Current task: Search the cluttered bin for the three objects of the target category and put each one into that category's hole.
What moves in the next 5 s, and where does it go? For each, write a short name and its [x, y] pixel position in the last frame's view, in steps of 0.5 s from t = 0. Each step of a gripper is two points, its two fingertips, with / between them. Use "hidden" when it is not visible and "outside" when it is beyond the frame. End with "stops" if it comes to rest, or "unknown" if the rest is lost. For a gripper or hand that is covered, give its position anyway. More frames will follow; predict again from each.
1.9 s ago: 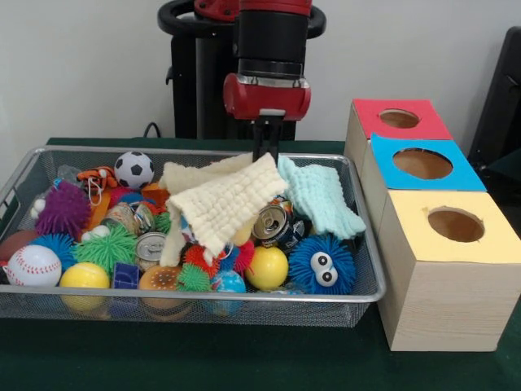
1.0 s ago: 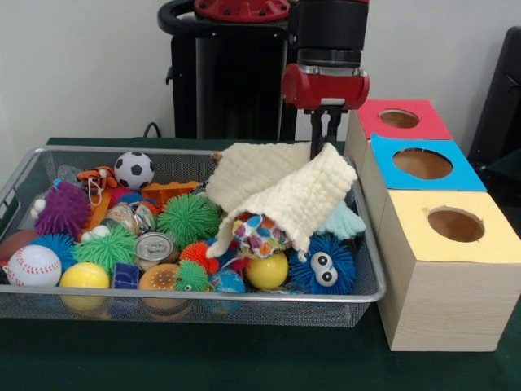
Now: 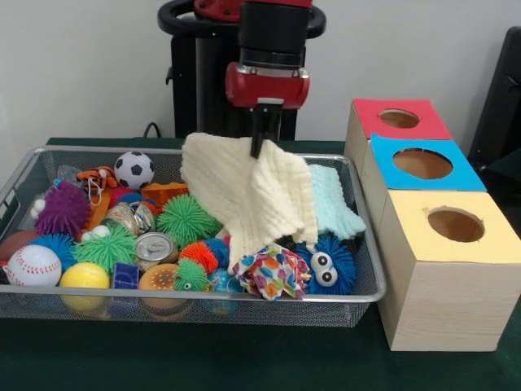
cream cloth: [252, 192] [212, 200] [194, 204] [194, 207] [191, 209] [167, 210] [131, 210] [114, 212] [121, 212] [129, 212] [131, 210]
gripper: [261, 157]/[261, 157] [186, 157]/[186, 157] [156, 165]/[156, 165] [165, 172]/[165, 172] [165, 169]/[165, 169] [142, 158]/[142, 158] [110, 155]/[110, 155] [95, 153]/[95, 153] [110, 153]/[110, 153] [136, 156]/[136, 156] [145, 156]/[145, 156]

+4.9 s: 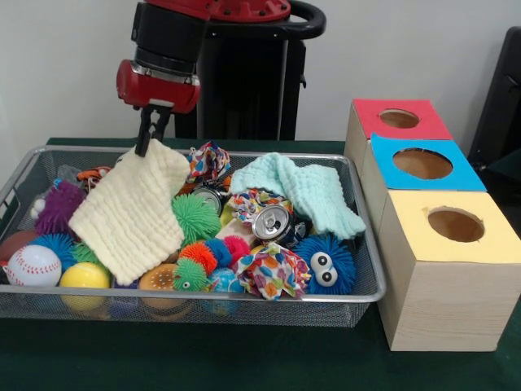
cream cloth: [131, 210] [130, 208] [129, 203] [137, 181] [159, 161] [191, 162] [204, 163] [212, 164] [213, 164] [208, 164] [203, 201]
gripper: [145, 157]/[145, 157] [146, 155]/[146, 155] [139, 150]/[139, 150] [143, 128]/[143, 128] [156, 104]/[156, 104] [186, 104]/[186, 104] [207, 108]/[207, 108] [216, 108]/[216, 108] [215, 109]/[215, 109] [213, 108]/[205, 108] [225, 109]/[193, 108]

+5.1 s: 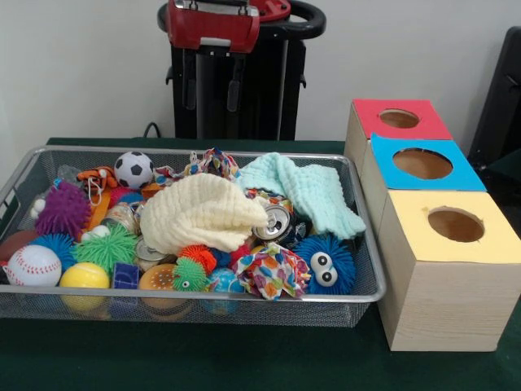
gripper: [226, 109]/[193, 108] [220, 111]/[187, 110] [186, 123]/[154, 121] [155, 123]/[123, 120] [141, 130]/[111, 127] [140, 145]/[112, 143] [122, 149]/[93, 147] [100, 150]/[69, 147] [107, 172]/[76, 169] [112, 190]/[82, 187] [105, 192]/[77, 190]

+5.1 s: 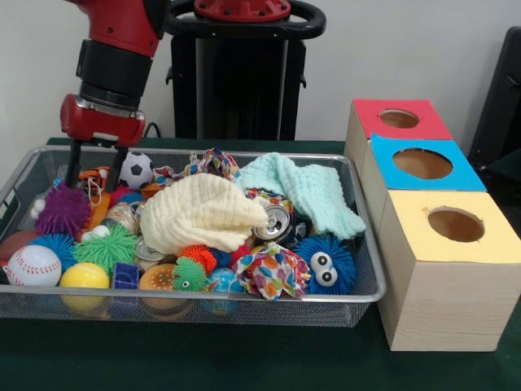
small plush tiger: [98, 178] [98, 178] [98, 178] [98, 178] [99, 177] [105, 177] [112, 178] [115, 178] [118, 178] [112, 171] [92, 152]
small soccer ball: [133, 170] [133, 170] [133, 170] [133, 170] [137, 170] [147, 170] [158, 169] [158, 169] [164, 169] [153, 169] [135, 171]
gripper: [103, 192]/[74, 189] [95, 190]/[67, 187] [96, 191]/[68, 190] [94, 189]/[66, 188] [104, 183]/[77, 182] [121, 179]/[95, 180] [127, 180]/[102, 181] [127, 183]/[127, 183] [132, 183]/[132, 183] [122, 177]/[122, 177] [100, 157]/[100, 157]

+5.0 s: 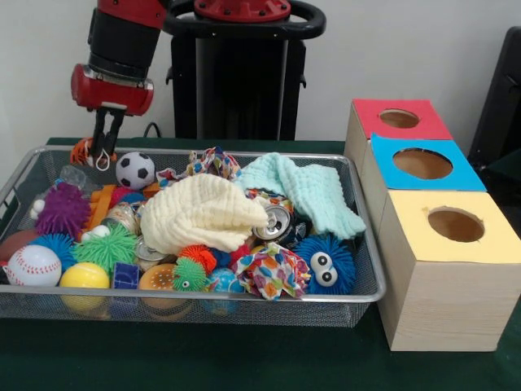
small plush tiger: [92, 152] [89, 144] [110, 136] [153, 124] [206, 110] [259, 96] [294, 86] [320, 74] [341, 66] [355, 65] [366, 70]
gripper: [100, 157]/[100, 157] [90, 148]/[90, 148] [115, 135]/[115, 135] [160, 123]/[160, 123] [212, 110]/[212, 110] [274, 96]/[274, 96] [313, 84]/[313, 84] [336, 72]/[336, 72] [359, 64]/[359, 64] [369, 63]/[369, 63] [378, 70]/[378, 70]

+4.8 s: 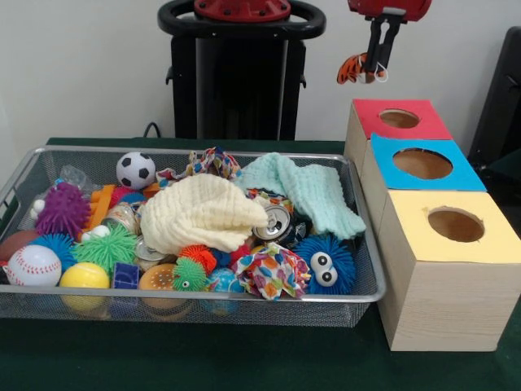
small plush tiger: [360, 69] [375, 70] [395, 72] [412, 75] [417, 82] [409, 92] [392, 105] [384, 114] [391, 117] [389, 112] [383, 106]
gripper: [372, 68]/[372, 68] [385, 70]/[385, 70] [405, 72]/[405, 72] [423, 73]/[423, 73] [430, 75]/[430, 75] [428, 79]/[428, 79] [404, 94]/[404, 94] [393, 104]/[393, 104] [402, 111]/[402, 111] [402, 108]/[402, 108] [396, 104]/[396, 104]

